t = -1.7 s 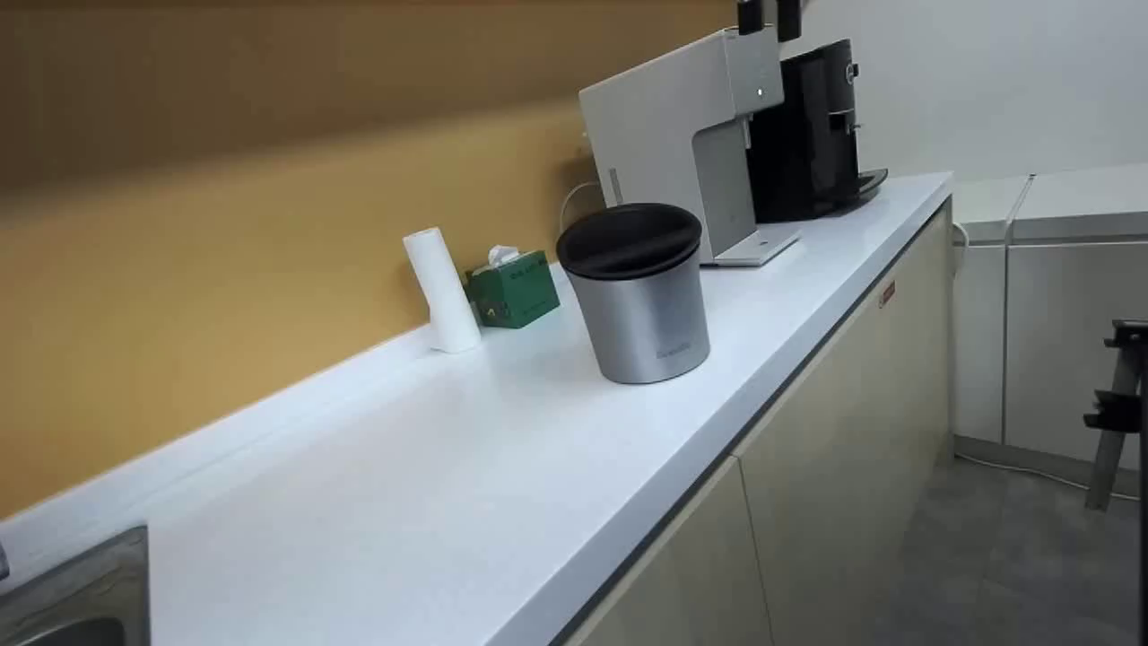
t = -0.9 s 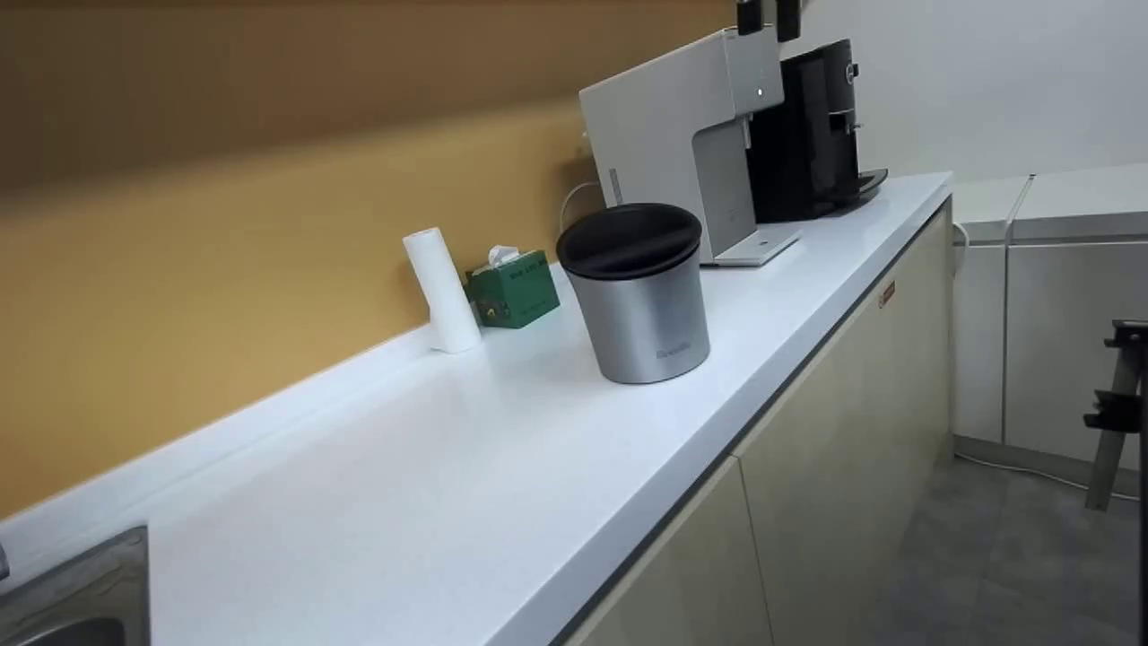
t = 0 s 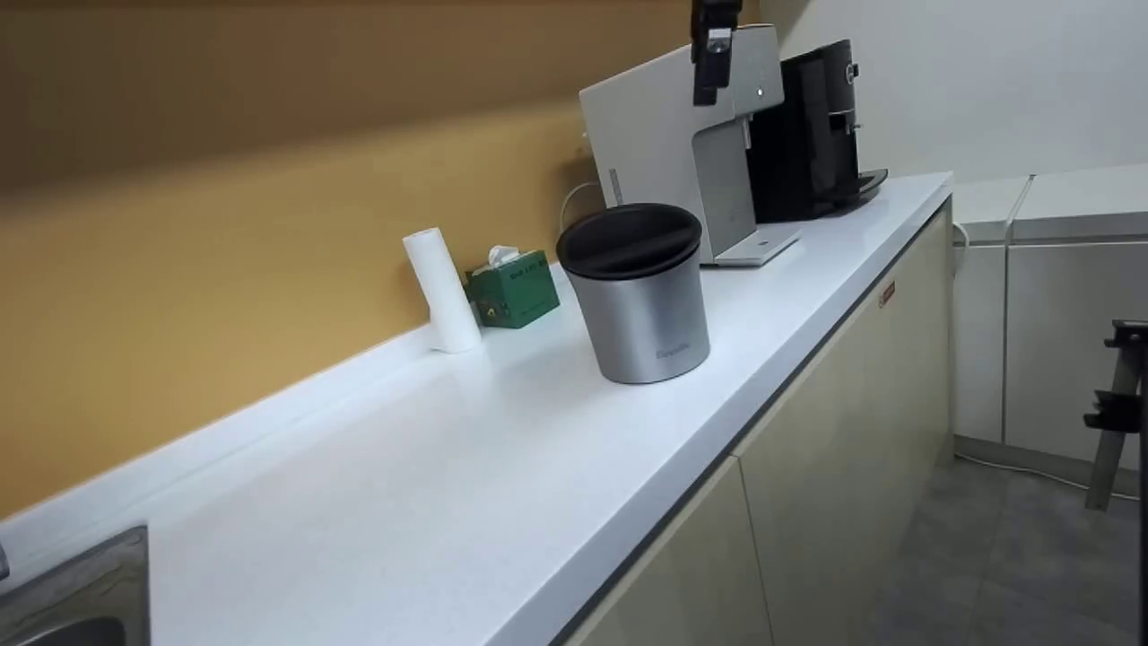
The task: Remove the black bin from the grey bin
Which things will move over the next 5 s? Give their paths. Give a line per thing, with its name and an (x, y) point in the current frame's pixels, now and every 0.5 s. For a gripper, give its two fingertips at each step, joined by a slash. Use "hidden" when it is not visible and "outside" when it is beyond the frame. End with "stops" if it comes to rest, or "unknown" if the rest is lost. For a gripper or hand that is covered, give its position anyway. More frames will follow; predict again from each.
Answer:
gripper: (704, 104)/(715, 88) (690, 120)/(707, 112) (659, 133)/(688, 139) (623, 196)/(663, 217) (618, 220)/(656, 239) (621, 221)/(653, 244) (607, 232)/(632, 259) (607, 233)/(632, 260) (621, 247)/(649, 272) (637, 263)/(656, 278) (650, 277)/(656, 281)

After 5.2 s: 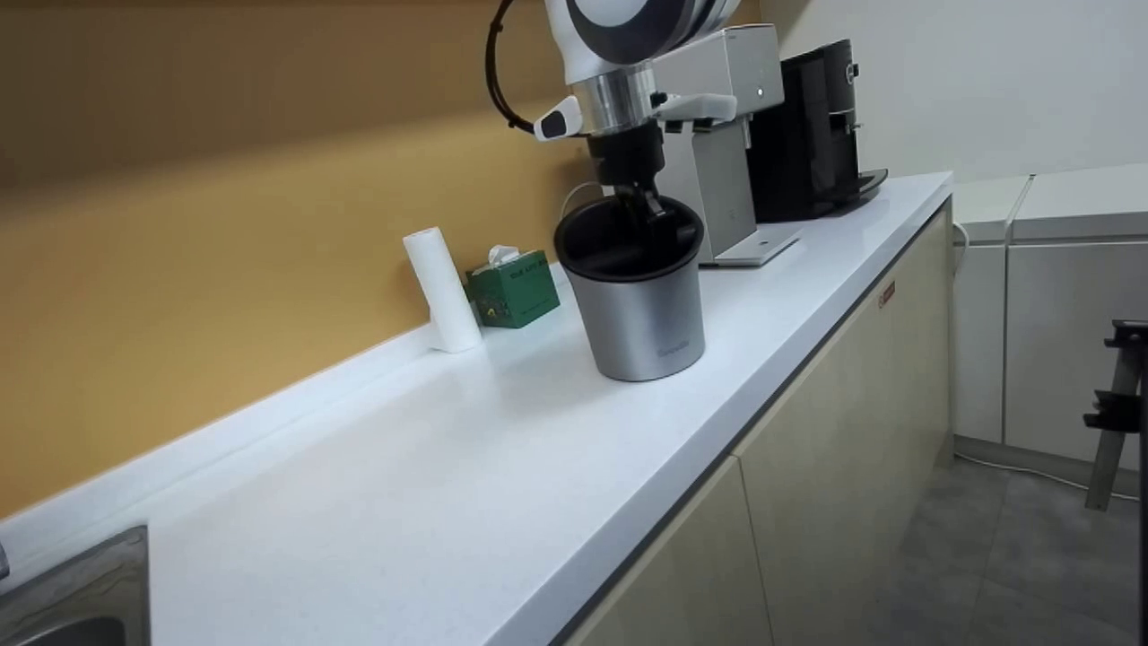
black bin: (633, 275) (618, 254) (587, 194) (583, 144) (608, 131) (627, 126) (674, 113) (721, 121) (740, 153) (765, 189) (775, 224)
gripper: (653, 280)/(656, 282) (637, 261)/(640, 262) (604, 201)/(606, 202) (600, 146)/(602, 147) (622, 137)/(624, 137) (639, 137)/(641, 137) (693, 108)/(696, 108) (742, 115)/(745, 114) (760, 149)/(764, 147) (786, 184)/(790, 183) (795, 222)/(799, 222)

